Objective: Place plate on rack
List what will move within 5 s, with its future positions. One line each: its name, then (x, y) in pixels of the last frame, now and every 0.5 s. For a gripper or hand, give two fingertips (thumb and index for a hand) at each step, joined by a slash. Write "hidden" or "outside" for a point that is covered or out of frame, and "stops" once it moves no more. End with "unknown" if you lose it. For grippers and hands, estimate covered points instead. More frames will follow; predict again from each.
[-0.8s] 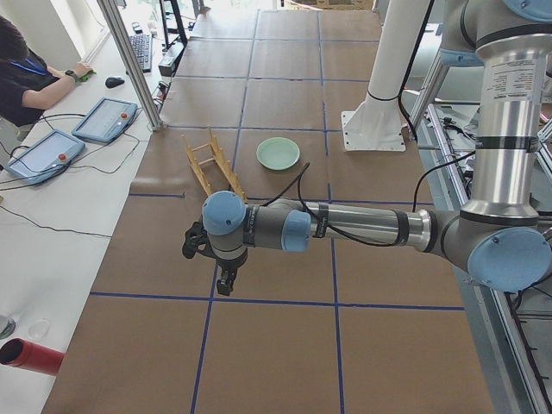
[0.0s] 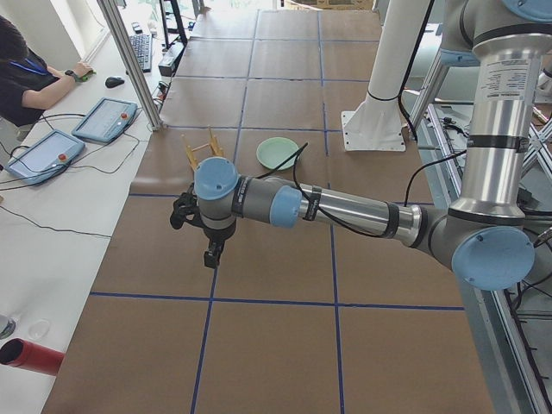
light green plate: (278, 154) (278, 154) (278, 154) (278, 154) (278, 154) (278, 154) (278, 154) (263, 135) (246, 113) (229, 91) (210, 92)
black robot gripper: (210, 267)/(214, 261) (220, 205)/(224, 201) (229, 144)/(233, 141) (246, 134)/(250, 131) (266, 139)/(268, 135) (271, 142)/(273, 137) (273, 144)/(275, 139) (259, 123)/(261, 118) (243, 98)/(245, 94) (226, 74)/(229, 70) (207, 75)/(209, 72)
person's hand with wristwatch: (87, 66)/(94, 70) (87, 66)/(94, 70) (87, 66)/(94, 70) (87, 66)/(94, 70) (87, 66)/(94, 70) (73, 53)/(81, 56) (56, 37)/(66, 40) (47, 38)/(55, 39) (38, 40)/(45, 40) (29, 43)/(35, 41) outside

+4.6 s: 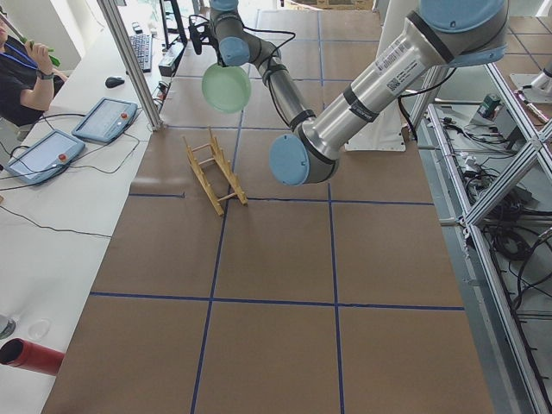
light green plate: (226, 87) (206, 94) (185, 100) (178, 109) (185, 119) (189, 125) (192, 131) (195, 137) (196, 138) (198, 137) (201, 135)
black robot gripper: (223, 69)/(226, 66) (203, 77)/(205, 73) (182, 85)/(185, 81) (175, 94)/(178, 90) (182, 104)/(184, 101) (185, 111)/(188, 107) (188, 116)/(191, 113) (192, 122)/(194, 119) (194, 143)/(197, 140) (189, 182)/(194, 181) (177, 230)/(185, 232)

